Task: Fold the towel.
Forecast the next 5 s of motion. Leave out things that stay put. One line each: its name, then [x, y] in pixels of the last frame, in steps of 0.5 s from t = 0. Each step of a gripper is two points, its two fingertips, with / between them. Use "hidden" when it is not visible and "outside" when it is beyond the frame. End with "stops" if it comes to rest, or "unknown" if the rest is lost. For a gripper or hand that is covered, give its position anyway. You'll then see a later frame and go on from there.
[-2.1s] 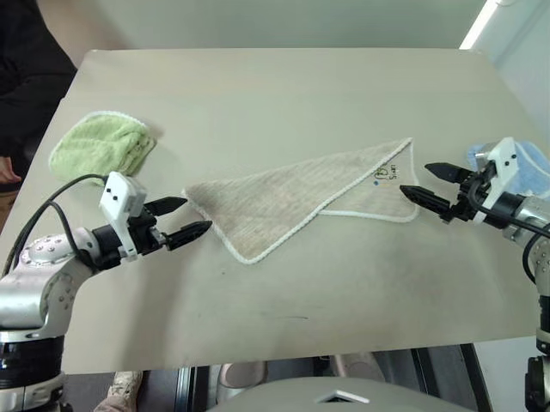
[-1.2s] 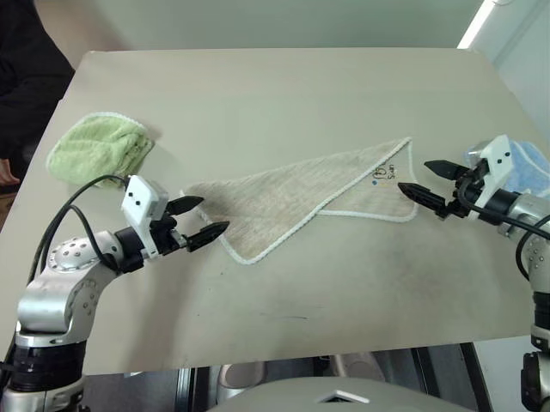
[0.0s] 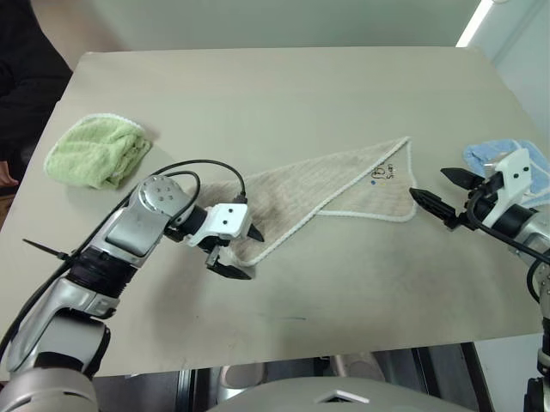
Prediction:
beige towel: [301, 197] [299, 197] [300, 195] [305, 194] [307, 193] [308, 192] [308, 192] [308, 186] [313, 137] [322, 107] [305, 173]
left gripper: [264, 241]/[252, 278] [255, 246]/[247, 269] [242, 248]/[240, 253] [219, 235]/[218, 242] [221, 230]/[221, 237] [223, 227]/[223, 234] [223, 227]/[223, 234] [223, 197]/[222, 204] [212, 61]/[213, 65] [186, 69]/[186, 74] [181, 157]/[182, 161]
right gripper: [441, 170]/[409, 189] [440, 161]/[408, 181] [430, 155]/[401, 177] [418, 136]/[393, 167] [416, 137]/[398, 174] [420, 138]/[408, 176] [413, 142]/[407, 166] [417, 146]/[417, 150] [465, 93]/[463, 98] [495, 97]/[491, 103] [454, 169]/[451, 175]

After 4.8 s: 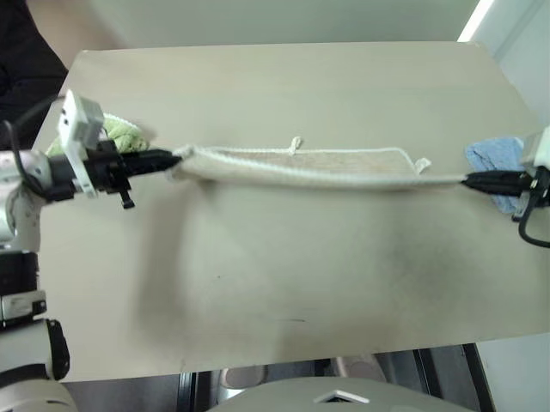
beige towel: [308, 167] [300, 181] [300, 178] [300, 179] [299, 179] [297, 179] [296, 180] [295, 180] [293, 180] [291, 177] [297, 177]
left gripper: [180, 156]/[181, 160] [182, 159]/[183, 163] [191, 153]/[191, 156] [189, 158]/[200, 167] [176, 146]/[201, 170] [158, 141]/[185, 165] [211, 155]/[230, 186] [233, 159]/[249, 191] [241, 162]/[256, 195] [243, 160]/[258, 193] [245, 159]/[260, 192]
right gripper: [465, 176]/[462, 182] [438, 159]/[435, 166] [415, 156]/[411, 161] [411, 156]/[406, 164] [430, 143]/[408, 168] [447, 161]/[423, 169] [407, 190]/[396, 170] [406, 203]/[397, 180] [403, 206]/[395, 180] [393, 190]/[389, 162] [400, 185]/[397, 172]

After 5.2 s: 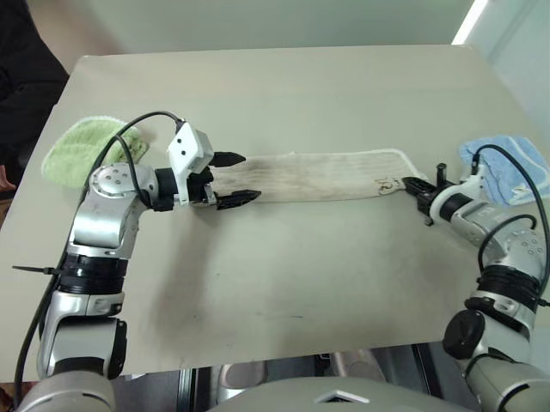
beige towel: [301, 178] [354, 179] [342, 180] [323, 181] [317, 181] [315, 182] [315, 181] [323, 175] [324, 174] [318, 178] [312, 181]
left gripper: [246, 159]/[261, 192] [246, 163]/[261, 196] [250, 163]/[266, 196] [256, 164]/[271, 197] [256, 165]/[271, 199] [259, 165]/[274, 199] stops
right gripper: [405, 185]/[402, 179] [470, 168]/[467, 161] [422, 170]/[418, 167] [364, 185]/[360, 187] [345, 185]/[340, 188] [339, 183]/[335, 185] [339, 173]/[336, 176] [356, 141]/[352, 144] [354, 142]/[351, 145] [344, 156]/[335, 169] [333, 170]/[319, 193]

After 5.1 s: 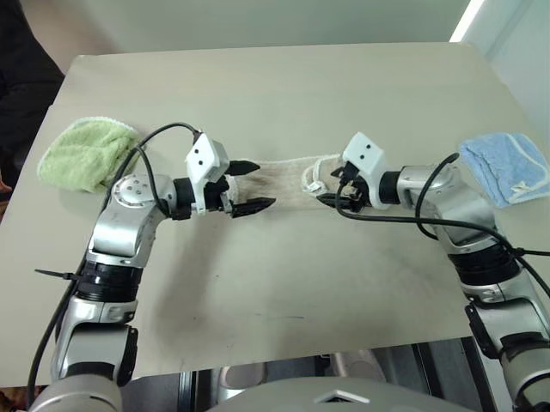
beige towel: [311, 182] [310, 182] [309, 182] [309, 182] [306, 183] [305, 184] [304, 185] [304, 185] [301, 185] [309, 177] [333, 170]
left gripper: [260, 167]/[276, 199] [265, 173]/[282, 205] [266, 183]/[285, 206] [259, 196]/[283, 198] [248, 202]/[264, 187] [241, 201]/[253, 183] [238, 201]/[249, 185] [234, 202]/[244, 188] [233, 199]/[238, 191] [259, 171]/[262, 164] [330, 155]/[332, 151]
right gripper: [331, 173]/[316, 197] [340, 156]/[330, 170] [345, 150]/[343, 152] [343, 154]/[341, 157] [353, 127]/[350, 130] [357, 118]/[354, 120] [358, 116]/[356, 118] [358, 115]/[356, 118] [359, 115]/[356, 118] [371, 106]/[368, 109] [413, 87]/[410, 90]

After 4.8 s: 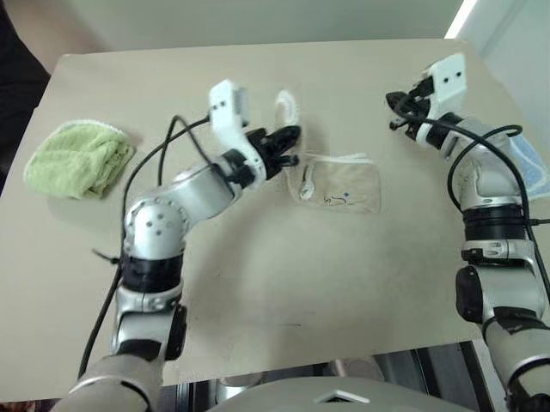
beige towel: [323, 167] [347, 176] [344, 177] [340, 179] [338, 179] [337, 179] [337, 179] [336, 179] [333, 179] [333, 179] [354, 163]
left gripper: [298, 134]/[301, 129] [378, 187]/[380, 184] [360, 174]/[362, 171] [342, 161]/[344, 158] [327, 169]/[329, 166] [311, 158]/[313, 155] [295, 148]/[297, 145] [287, 150]/[290, 146] [283, 151]/[286, 147] stops
right gripper: [388, 93]/[386, 96] [449, 78]/[447, 82] [415, 101]/[412, 104] [381, 124]/[378, 127] [355, 157]/[352, 160] [368, 153]/[363, 156] [381, 148]/[373, 153] [371, 162]/[361, 164] [353, 174]/[347, 172] [349, 181]/[346, 177] [376, 159]/[373, 154]

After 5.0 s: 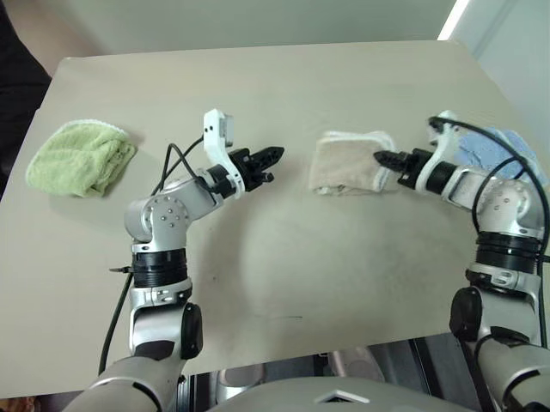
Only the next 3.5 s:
beige towel: [354, 163] [517, 110] [515, 159] [518, 159] [518, 159] [520, 161] [519, 160] [515, 154]
left gripper: [282, 152]/[284, 148] [286, 154]/[289, 151] [290, 155]/[293, 152] [290, 155]/[293, 152] [288, 154]/[290, 151] [284, 155]/[286, 152] [276, 157]/[279, 154] [238, 162]/[241, 165]
right gripper: [376, 159]/[373, 154] outside [528, 176]/[526, 170] [529, 173]/[522, 148] outside [538, 147]/[537, 114] [513, 145]/[508, 121] [391, 138]/[361, 155]

